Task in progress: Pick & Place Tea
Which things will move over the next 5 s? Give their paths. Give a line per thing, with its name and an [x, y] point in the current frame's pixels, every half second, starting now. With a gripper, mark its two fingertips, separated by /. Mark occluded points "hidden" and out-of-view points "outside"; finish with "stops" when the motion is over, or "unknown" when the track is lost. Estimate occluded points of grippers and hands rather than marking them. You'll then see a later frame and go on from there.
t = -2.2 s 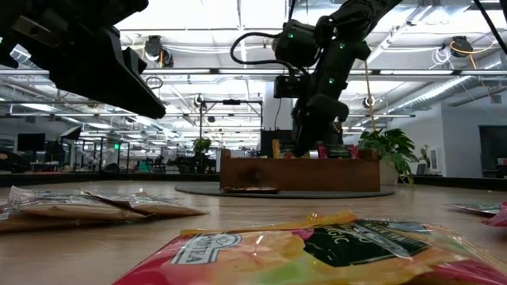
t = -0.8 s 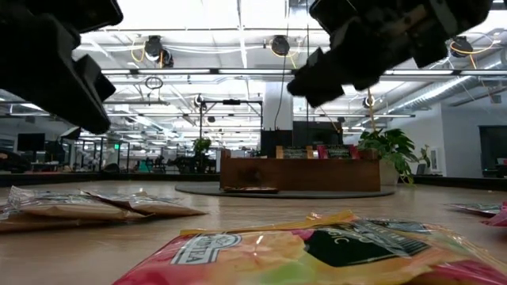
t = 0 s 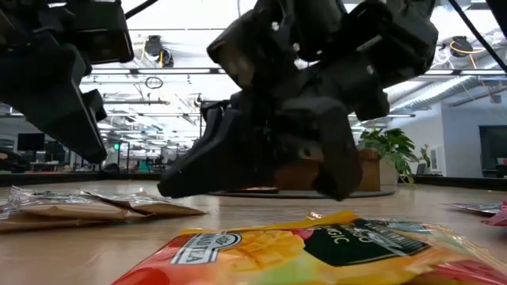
beige vanilla cinnamon tea packet: [143, 205] [139, 198] [137, 191] [137, 191] [148, 163] [160, 135] [170, 113] [179, 113] [191, 113] [196, 110] [195, 109]
beige tea packet: [75, 207] [63, 204] [44, 203] stops
robot's left gripper: [105, 163]/[96, 155] [115, 173]/[106, 156] [134, 183]/[130, 171] [142, 189]/[135, 180] [156, 162]/[155, 162] [174, 78]/[174, 77] [170, 94]/[170, 94] [180, 86]/[180, 86] [197, 88]/[197, 87] [199, 84]/[199, 84] [197, 81]/[196, 80]
robot's right gripper: [149, 190]/[149, 190] [166, 216]/[165, 216] [167, 250]/[167, 250] [170, 254]/[170, 254] [165, 231]/[164, 231] [214, 36]/[213, 37] [200, 51]/[208, 64] [202, 47]/[201, 72] [200, 75]/[203, 91] [198, 87]/[198, 88] [196, 86]/[196, 86]

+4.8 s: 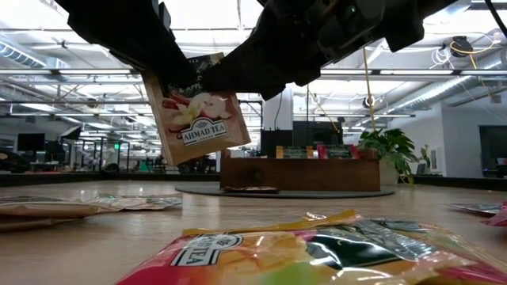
beige vanilla cinnamon tea packet: [196, 109] [195, 109] [241, 76] [267, 19] [265, 28] [256, 68] [248, 112] [248, 134] [249, 153] [249, 160] [249, 164]
robot's left gripper: [199, 83]/[199, 82] [200, 74]/[195, 70] [138, 63]/[120, 51] [109, 55]/[107, 54] [114, 106]/[113, 105] [115, 108]/[111, 106] stops
robot's right gripper: [196, 86]/[196, 86] [197, 87]/[197, 87] [236, 76]/[236, 76] outside [273, 21]/[273, 21] [258, 69]/[258, 69] [254, 109]/[254, 109] [253, 130]/[253, 130] [252, 151]/[252, 151] [252, 151]/[252, 152] [251, 142]/[254, 146]

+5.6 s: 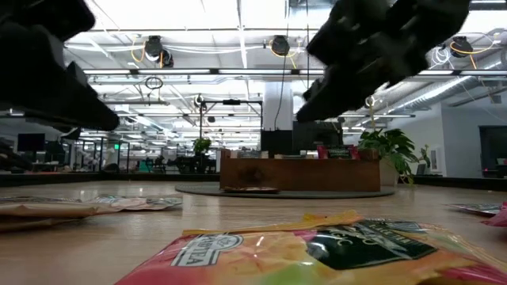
red strawberry tea packet: [505, 215] [505, 215] [505, 215] [497, 215] [454, 213] [402, 207] [402, 207] [404, 204] [407, 201] [408, 198] [403, 186]
robot's left gripper: [119, 123]/[115, 120] [199, 41]/[196, 34] [284, 89]/[284, 83] [339, 101]/[341, 96] [328, 117]/[329, 113] [325, 123]/[326, 120] [394, 182]/[397, 182] [374, 190]/[376, 193] [378, 211]/[381, 214] [374, 216]/[377, 218] [373, 216]/[376, 219]
robot's right gripper: [295, 123]/[294, 123] [408, 112]/[408, 112] outside outside outside [401, 181]/[401, 181] [397, 149]/[396, 149] [417, 183]/[410, 191] [430, 205]/[426, 215] [427, 201]/[421, 213] [407, 187]/[407, 187]

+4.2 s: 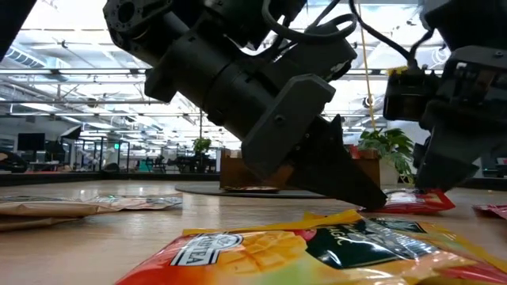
red strawberry tea packet: [407, 202] [409, 195] [398, 180] [379, 159] [360, 138] [344, 126] [343, 148] [340, 164] stops
robot's left gripper: [376, 213]/[379, 216] [374, 216]/[376, 219] [351, 212]/[352, 215] [256, 182]/[252, 184] [220, 121]/[214, 121] [224, 121]/[219, 121] [228, 118]/[224, 119] [224, 145]/[220, 146] [193, 105]/[190, 106] [156, 89]/[152, 91] [173, 96]/[172, 98]
robot's right gripper: [424, 202]/[420, 215] [410, 188]/[407, 193] [405, 170]/[405, 170] [390, 111]/[390, 111] [347, 85]/[347, 85] [351, 119]/[351, 119] [350, 146]/[350, 146] [340, 159]/[339, 159] [326, 137]/[325, 136] [322, 97]/[321, 99] [308, 132]/[308, 131]

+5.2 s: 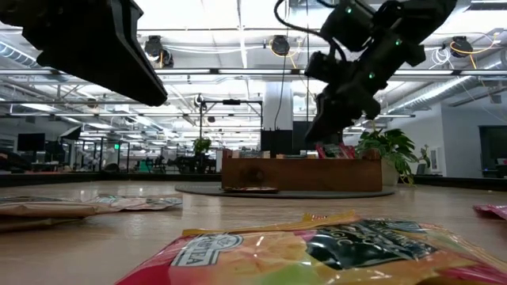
yellow and red mango tea packet: [305, 256] [305, 256] [305, 256] [305, 256] [310, 255] [324, 239] [344, 221] [358, 222] [359, 221] [348, 219] [330, 216]
yellow and red mango tea packet: [416, 239] [416, 239] [416, 239] [416, 239] [422, 239] [428, 234] [429, 231] [439, 233] stops
robot's left gripper: [169, 101]/[167, 103] [170, 101]/[168, 103] [186, 90]/[184, 90] [205, 143]/[198, 143] [191, 240]/[172, 238] [291, 229]/[289, 229] [295, 254]/[296, 256] [297, 280]/[298, 283] [307, 271]/[309, 272] [305, 214]/[306, 214] [319, 200]/[321, 200]
robot's right gripper: [304, 147]/[304, 147] [313, 153]/[313, 153] [310, 125]/[310, 125] [347, 112]/[347, 112] [377, 174]/[377, 174] [373, 219]/[373, 219] [380, 227]/[377, 227] [405, 128]/[389, 137] [486, 183]/[476, 185] [434, 175]/[434, 176] [404, 204]/[404, 204]

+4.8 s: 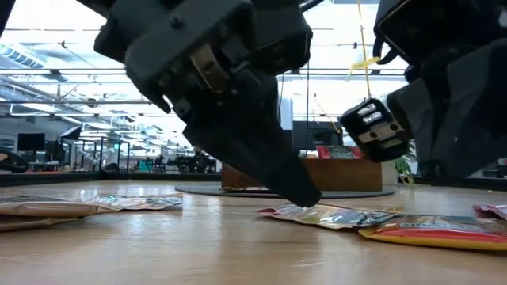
yellow and red mango tea packet: [330, 216] [330, 215] [326, 213] [326, 211] [325, 209] [318, 208] [311, 207] [307, 207] [307, 207] [318, 205] [335, 203]
robot's left gripper: [316, 204]/[317, 204] [314, 200]/[316, 200] [294, 214]/[296, 214] [286, 219]/[288, 219] [290, 211]/[293, 211] [302, 199]/[306, 199] [302, 202]/[306, 201] [302, 202]/[304, 203] [290, 196]/[291, 197] [286, 197]/[287, 199] [292, 217]/[293, 219]
robot's right gripper: [430, 193]/[430, 193] [356, 203]/[356, 203] [341, 222]/[341, 222] [309, 210]/[309, 210] [338, 137]/[338, 137] [347, 211]/[347, 211] [330, 210]/[330, 210] [321, 148]/[319, 148] [333, 175]/[326, 178] [346, 202]/[342, 206] [357, 201]/[353, 212]

